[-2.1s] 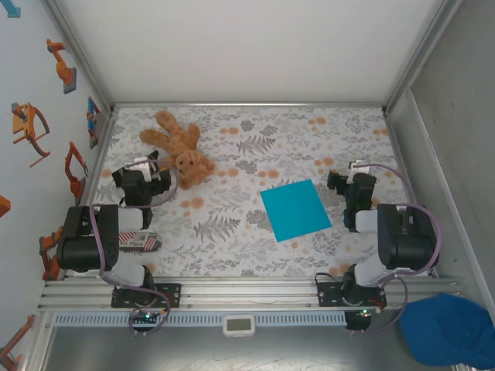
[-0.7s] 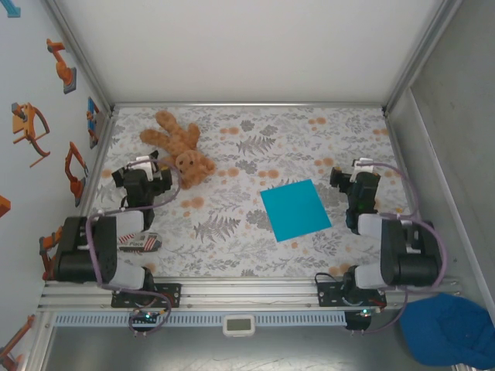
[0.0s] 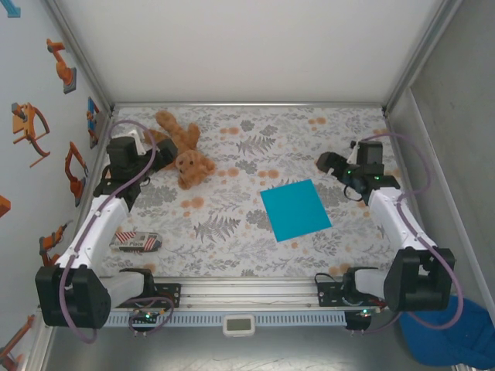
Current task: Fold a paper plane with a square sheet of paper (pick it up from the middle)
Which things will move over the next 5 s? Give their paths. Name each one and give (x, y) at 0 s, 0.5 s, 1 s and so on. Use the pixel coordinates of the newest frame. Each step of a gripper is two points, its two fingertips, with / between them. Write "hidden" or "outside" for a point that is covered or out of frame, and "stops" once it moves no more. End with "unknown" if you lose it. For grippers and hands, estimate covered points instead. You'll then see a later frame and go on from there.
teal square sheet of paper: (295, 210) (295, 210) (294, 207) (284, 197) (279, 191) (279, 191) (279, 191) (278, 190) (277, 188) (275, 186) (273, 185)
robot's left gripper: (148, 155)/(171, 145) (164, 162)/(184, 151) (170, 164)/(189, 153) (188, 160)/(207, 149) (237, 177)/(258, 168) (249, 183)/(268, 175) (252, 185)/(269, 177) (251, 185)/(268, 178) (253, 188)/(269, 180) (251, 187)/(266, 181) (251, 187)/(262, 183)
robot's right gripper: (321, 161)/(341, 172) (280, 208)/(295, 215) (267, 213)/(282, 220) (252, 190)/(265, 199) (284, 174)/(296, 181) (297, 185)/(306, 188) (294, 189)/(303, 192) (294, 189)/(303, 192) (293, 188)/(302, 192) (286, 186)/(296, 191) (276, 181)/(289, 190)

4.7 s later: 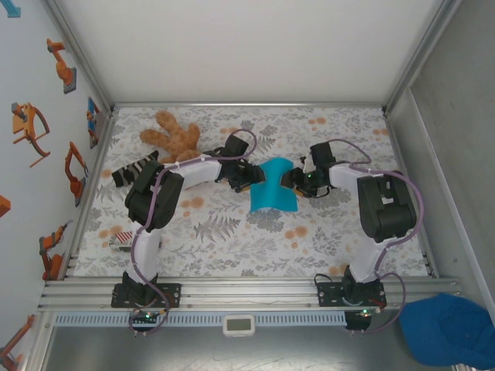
teal square sheet of paper: (274, 185) (272, 185) (270, 184) (265, 184) (260, 177) (251, 153) (248, 144) (248, 143) (252, 150) (251, 166) (241, 195)
robot's left gripper: (251, 187)/(263, 182) (252, 187)/(263, 183) (253, 186)/(262, 183) (251, 186)/(259, 183) (231, 174)/(240, 169) (214, 156)/(227, 142) (230, 139)/(232, 131) (231, 138)/(231, 137) (234, 143)/(234, 143) (251, 154)/(251, 154) (225, 179)/(225, 179)
robot's right gripper: (281, 185)/(292, 191) (274, 179)/(288, 189) (269, 182)/(283, 190) (271, 184)/(278, 188) (268, 176)/(270, 178) (262, 152)/(264, 154) (261, 145)/(262, 148) (262, 144)/(263, 147) (295, 141)/(304, 150) (310, 154)/(322, 161) (271, 178)/(280, 182)

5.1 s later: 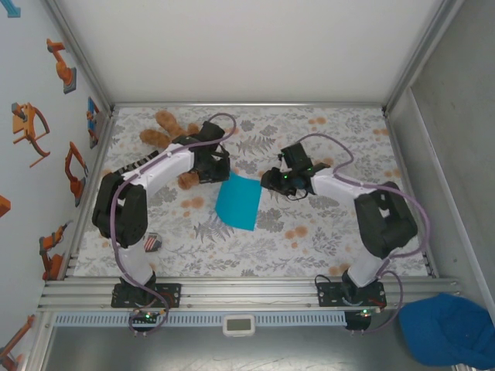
robot's left gripper: (225, 179)/(225, 179) (224, 179)/(224, 179) (236, 185)/(236, 185) (242, 185)/(245, 184) (245, 185)/(249, 184) (246, 191)/(251, 189) (245, 191)/(252, 190) (247, 191)/(247, 191) (246, 191)/(246, 191) (246, 191)/(246, 191) (238, 172)/(244, 169)
robot's right gripper: (263, 183)/(271, 187) (252, 191)/(256, 193) (249, 188)/(253, 190) (249, 187)/(252, 189) (260, 190)/(263, 193) (263, 188)/(266, 191) (264, 190)/(266, 192) (251, 190)/(252, 190) (250, 193)/(250, 193) (250, 198)/(250, 198) (252, 197)/(252, 197)

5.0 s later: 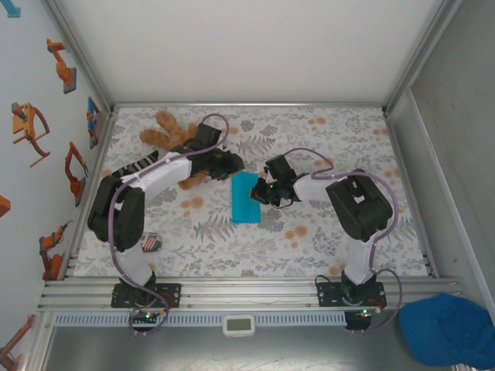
robot's left gripper: (238, 172)/(243, 169) (226, 195)/(238, 190) (233, 198)/(241, 195) (232, 199)/(242, 196) (232, 200)/(244, 198) stops
robot's right gripper: (252, 197)/(252, 197) (251, 197)/(251, 197) (251, 197)/(251, 197) (263, 179)/(266, 181) (270, 189)/(273, 190) (272, 192)/(274, 193) (270, 191)/(273, 192) (269, 192)/(272, 194) (266, 192)/(268, 193) (262, 197)/(263, 198) (256, 197)/(256, 197)

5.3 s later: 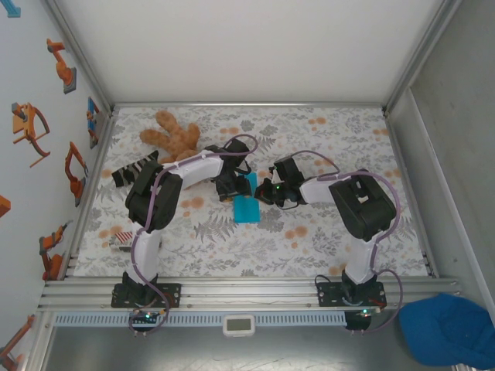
robot's left gripper: (232, 202)/(246, 200) (231, 198)/(246, 196) (232, 177)/(241, 174) (249, 193)/(250, 193) (244, 198)/(244, 198) (232, 198)/(232, 198) (229, 190)/(229, 190) (244, 191)/(244, 191) (248, 191)/(248, 191) (247, 191)/(247, 191) (242, 189)/(242, 189)

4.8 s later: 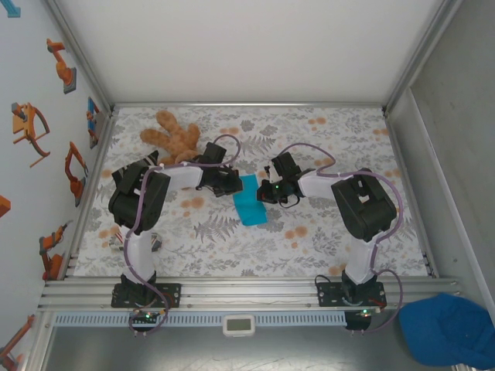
robot's left gripper: (242, 190)/(242, 190) (236, 182)/(236, 182) (245, 190)/(245, 190) (244, 198)/(244, 198) (232, 183)/(233, 183) (248, 187)/(248, 186) (236, 177)/(237, 177) (242, 171)/(242, 171) (244, 175)/(244, 175) (232, 165)/(232, 165) (247, 193)/(247, 193)

